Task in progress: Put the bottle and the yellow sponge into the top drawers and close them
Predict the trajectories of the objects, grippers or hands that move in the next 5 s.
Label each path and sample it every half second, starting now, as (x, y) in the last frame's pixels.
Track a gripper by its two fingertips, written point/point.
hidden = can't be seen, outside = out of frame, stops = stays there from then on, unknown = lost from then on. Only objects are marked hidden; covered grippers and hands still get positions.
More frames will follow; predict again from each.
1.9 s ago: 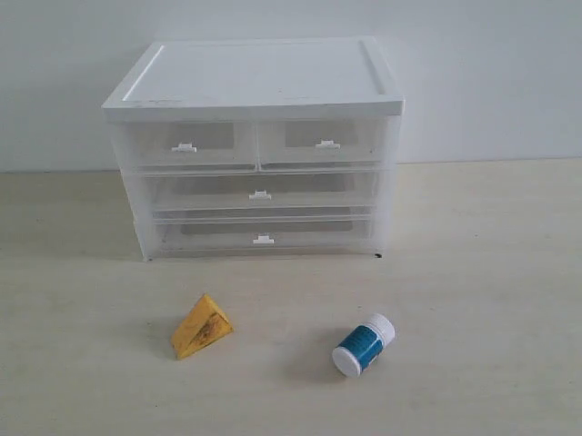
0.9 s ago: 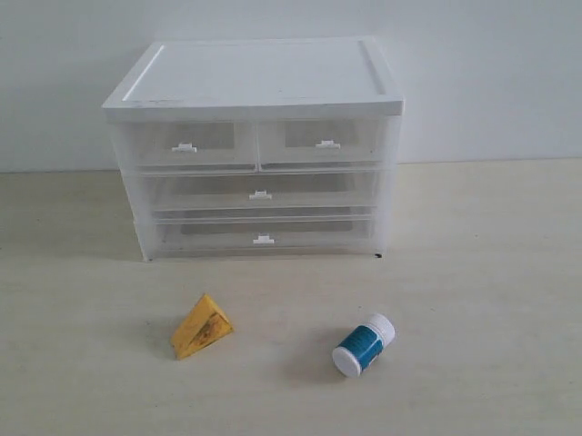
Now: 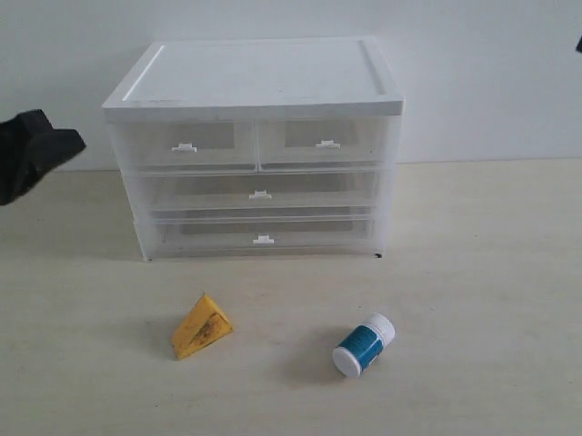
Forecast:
robot's left gripper: (79, 141)/(81, 140) (140, 159)/(141, 158) (133, 143)/(135, 142) stops
robot's right gripper: outside (485, 108)/(485, 108) (394, 161)/(403, 163) (338, 145)/(362, 157) (321, 137)/(341, 153) (314, 137)/(333, 153) (322, 144)/(329, 150) (323, 165)/(327, 168) (344, 198)/(344, 198) (315, 140)/(342, 163) (322, 162)/(343, 182)

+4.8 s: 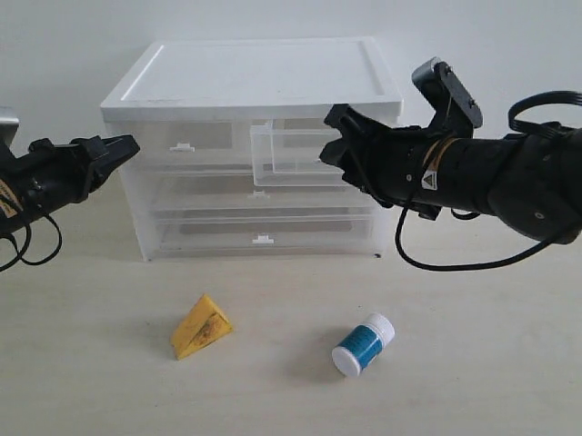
small clear plastic drawer: (326, 153) (326, 153) (326, 154) (326, 162) (327, 167) stops
robot's right gripper: (324, 152)/(345, 172) (316, 150)/(336, 170) (330, 158)/(333, 160) (324, 175)/(325, 176) (335, 193)/(338, 195) (285, 222)/(323, 236) (291, 303)/(331, 305) (228, 390)/(268, 361) (295, 301)/(344, 281) (330, 321)/(383, 319) (339, 327)/(388, 336)

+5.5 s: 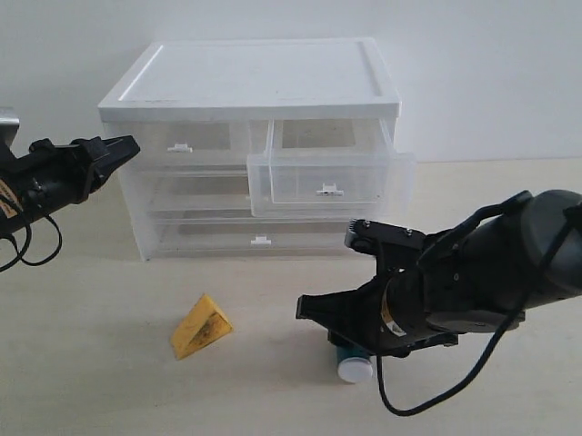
white bottle with teal label: (353, 350) (258, 290) (349, 73) hidden hidden hidden (323, 174) (321, 173) (323, 164) (324, 152) (320, 139)
small clear plastic drawer: (328, 169) (328, 169) (328, 169) (328, 169) (328, 169) (328, 169) (328, 169) (328, 169) (328, 164) (326, 156) (323, 146)
robot's right gripper: (333, 335)/(362, 340) (227, 287)/(261, 277) (309, 60)/(347, 47) (287, 136)/(300, 101) (293, 152)/(297, 116) (292, 159)/(298, 105) (350, 128)/(352, 126) (336, 207)/(337, 207) (338, 174)/(338, 174) (355, 157)/(355, 157) (336, 158)/(337, 158)

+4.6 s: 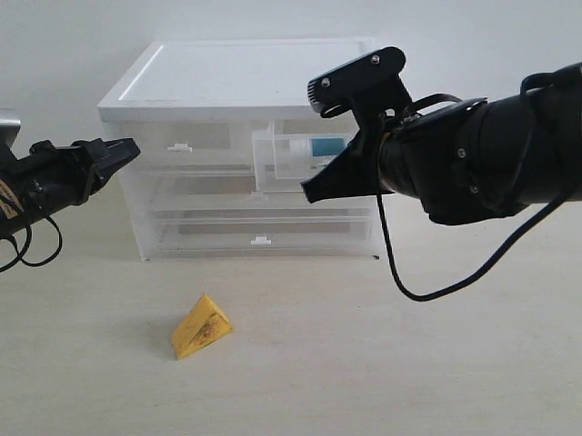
white bottle with teal label: (325, 149) (319, 136) (320, 134) hidden (319, 134) stops
robot's left gripper: (134, 146)/(135, 145) (134, 146)/(135, 145) (134, 147)/(136, 146) (134, 151)/(136, 150) (136, 155)/(138, 154) (139, 168)/(141, 167) (145, 156)/(146, 155) (161, 166)/(172, 146) (178, 156)/(190, 132) (185, 152)/(188, 146) (188, 154)/(191, 149)
robot's right gripper: (360, 158)/(361, 158) (336, 159)/(336, 159) (340, 156)/(340, 156) (260, 199)/(260, 199) (351, 154)/(351, 154) (366, 147)/(366, 147) (365, 141)/(365, 141) stops

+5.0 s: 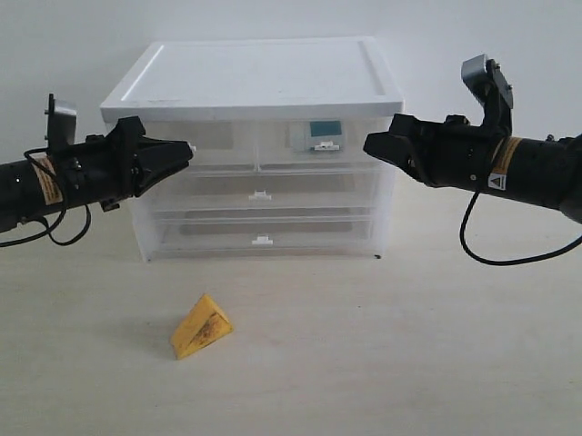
yellow wedge sponge: (201, 328) (201, 328) (201, 328) (201, 328) (201, 328) (201, 328) (201, 328) (201, 328) (211, 324) (218, 305) (186, 148)
small clear plastic drawer: (188, 145) (185, 160) (183, 167) (181, 169) stops
robot's left gripper: (188, 155)/(191, 150) (194, 177)/(194, 174) (190, 206)/(191, 203) (190, 232)/(204, 201) (191, 320)/(207, 310) (172, 303)/(197, 316) (186, 297)/(216, 343) (190, 294)/(218, 336) (198, 317)/(210, 342) (215, 294)/(224, 329) (153, 102)/(179, 138)

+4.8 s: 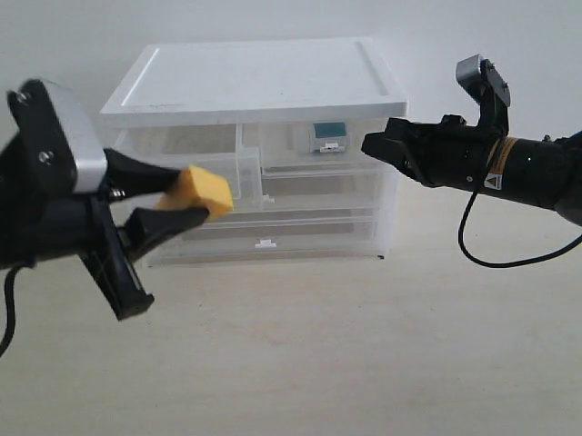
yellow wedge sponge: (196, 195) (174, 94) (185, 119) (201, 167) (204, 176) (204, 176) (204, 171) (206, 155) (206, 141) stops
small clear plastic drawer: (179, 172) (179, 172) (179, 172) (178, 175) (178, 175) (178, 175) (178, 171) (184, 158) (187, 147) stops
robot's left gripper: (184, 176)/(204, 212) (167, 77)/(190, 112) (179, 103)/(194, 137) (172, 95)/(200, 144) (160, 56)/(172, 66) (104, 135)/(108, 137) (150, 193)/(153, 194) (176, 165)/(179, 167) (163, 156)/(165, 157) (161, 146)/(163, 147) (153, 137)/(156, 138)

